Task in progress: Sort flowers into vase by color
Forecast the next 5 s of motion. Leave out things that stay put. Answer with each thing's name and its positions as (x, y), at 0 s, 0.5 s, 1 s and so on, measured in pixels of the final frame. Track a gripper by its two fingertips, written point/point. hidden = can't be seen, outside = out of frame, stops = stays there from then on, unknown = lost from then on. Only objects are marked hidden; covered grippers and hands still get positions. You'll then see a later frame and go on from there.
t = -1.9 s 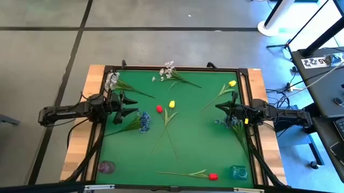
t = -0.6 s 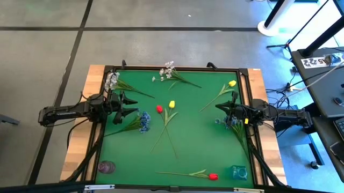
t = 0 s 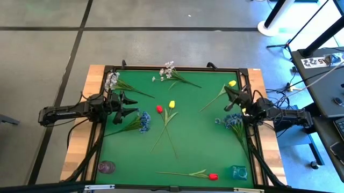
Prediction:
yellow tulip: (221, 93) (221, 93) (221, 93) (221, 93) (221, 93) (221, 91) (212, 83) (187, 79) (161, 97) (157, 98) (156, 99)
robot's left gripper: (137, 103)/(137, 109) (137, 103)/(137, 109) (137, 103)/(137, 109) (137, 103)/(137, 109) (130, 94)/(127, 99) (118, 84)/(113, 88) (121, 81)/(116, 85) (140, 102)/(136, 106) (150, 101)/(146, 107) (160, 101)/(158, 108) (163, 101)/(163, 104)
robot's right gripper: (224, 87)/(225, 86) (225, 86)/(225, 86) (212, 89)/(212, 89) (214, 88)/(215, 88) (223, 85)/(230, 89) (224, 87)/(228, 89) (220, 78)/(220, 78) (182, 81)/(183, 81) (153, 97)/(154, 97) (151, 98)/(151, 98) (151, 100)/(152, 96)

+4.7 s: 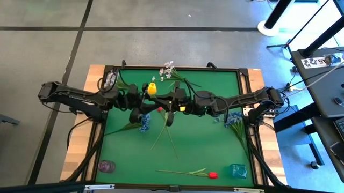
yellow tulip: (155, 99) (157, 99) (118, 108) (74, 151) (79, 159) (82, 163) (87, 164) (87, 167) (86, 176) stops
robot's left gripper: (162, 98)/(160, 105) (161, 102)/(161, 102) (125, 121)/(125, 121) (81, 158)/(81, 158) (87, 166)/(87, 166) (87, 167)/(86, 167) (92, 166)/(87, 168) (90, 163)/(84, 165) (94, 150)/(88, 153) (105, 138)/(101, 142) (115, 128)/(112, 132)
robot's right gripper: (151, 99)/(151, 98) (152, 102)/(153, 95) (164, 115)/(165, 104) (160, 109)/(165, 102) (155, 113)/(161, 107) (155, 115)/(161, 109) (155, 125)/(162, 118) (155, 122)/(163, 114) (156, 115)/(164, 114) (167, 107)/(171, 107) (166, 109)/(170, 109)

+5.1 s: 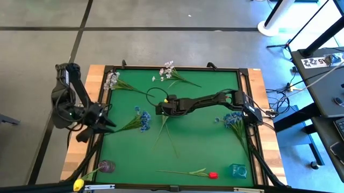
yellow tulip: (163, 121) (162, 120) (161, 115) (160, 111) (159, 106) (152, 114) (144, 121) (126, 123) (105, 124) (86, 144) (79, 150)
robot's left gripper: (116, 127)/(114, 132) (119, 125)/(118, 130) (121, 123)/(120, 128) (122, 123)/(121, 128) (125, 116)/(124, 121) (134, 117)/(133, 124) (149, 124)/(146, 134) (150, 124)/(150, 126) (119, 131)/(118, 132) (89, 155)/(88, 155) (83, 158)/(82, 158)
robot's right gripper: (164, 109)/(167, 109) (155, 99)/(156, 99) (160, 108)/(164, 108) (161, 109)/(166, 108) (156, 99)/(157, 99) (139, 104)/(139, 104) (139, 115)/(139, 114) (138, 116)/(139, 114) (140, 115)/(142, 105) (143, 105)/(147, 98) (147, 110)/(152, 104)

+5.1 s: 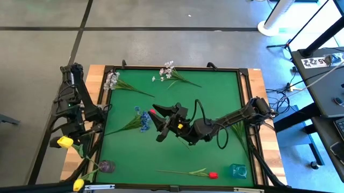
yellow tulip: (86, 178) (86, 178) (86, 178) (85, 178) (80, 179) (80, 179) (81, 179) (81, 179) (80, 179) (82, 179) (78, 184)
yellow tulip: (78, 150) (80, 150) (82, 149) (87, 155) (87, 155) (87, 154) (84, 157) (87, 156) (91, 155) (94, 157) (92, 161)
purple glass vase: (106, 167) (106, 167) (106, 167) (106, 167) (101, 167) (101, 167) (101, 167) (101, 167) (101, 167) (101, 167) (99, 173)
robot's left gripper: (83, 158)/(83, 158) (90, 154)/(90, 154) (87, 154)/(87, 155) (89, 161)/(88, 161) (90, 157)/(85, 160) (91, 156)/(84, 160) (91, 156)/(84, 160) (93, 155)/(86, 159) (93, 152)/(86, 155) (99, 146)/(90, 151) (100, 149)/(90, 153)
robot's right gripper: (148, 111)/(153, 105) (150, 113)/(154, 107) (150, 113)/(155, 107) (150, 113)/(155, 108) (152, 103)/(159, 98) (152, 102)/(159, 97) (153, 106)/(159, 102) (153, 107)/(159, 102) stops

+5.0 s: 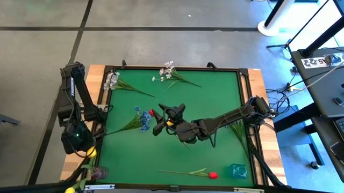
yellow tulip: (92, 161) (93, 163) (97, 169) stops
white flower bunch: (174, 76) (174, 76) (174, 76) (174, 76) (174, 76) (174, 76) (174, 76) (175, 77) (174, 79) (170, 90) (168, 99)
robot's left gripper: (100, 149)/(90, 153) (98, 142)/(90, 148) (101, 131)/(96, 138) (130, 117)/(131, 124) (139, 103)/(144, 108) (146, 98)/(151, 101) (154, 87)/(159, 91) (153, 74)/(158, 78) (153, 73)/(158, 76) (158, 78)/(163, 82) (159, 101)/(163, 105)
robot's right gripper: (152, 109)/(159, 104) (152, 109)/(159, 104) (149, 111)/(155, 105) (156, 108)/(165, 99) (181, 108)/(190, 95) (185, 96)/(193, 89) (191, 83)/(196, 78) (190, 88)/(192, 86) (193, 90)/(193, 89) (187, 103)/(187, 103) (168, 108)/(172, 102)

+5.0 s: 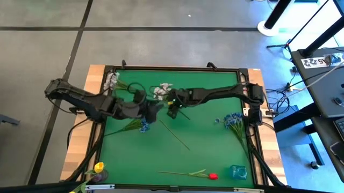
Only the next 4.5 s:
white flower bunch: (168, 99) (160, 88) (151, 77) (143, 71) (136, 84) (135, 83) (108, 95) (94, 120) (86, 136) (78, 153)
robot's left gripper: (159, 101)/(163, 105) (151, 114)/(155, 118) (134, 97)/(135, 103) (140, 81)/(140, 90) (146, 85)/(145, 96) (149, 89)/(149, 91) (116, 100)/(115, 101) (97, 142)/(96, 142) (85, 155)/(85, 155) (79, 163)/(78, 163)
robot's right gripper: (168, 108)/(172, 102) (170, 105)/(172, 103) (160, 80)/(161, 80) (147, 82)/(147, 82) (145, 96)/(145, 96) (144, 102)/(145, 95) (153, 118)/(153, 106) (155, 114)/(158, 105) (153, 120)/(158, 112) (151, 117)/(156, 110)

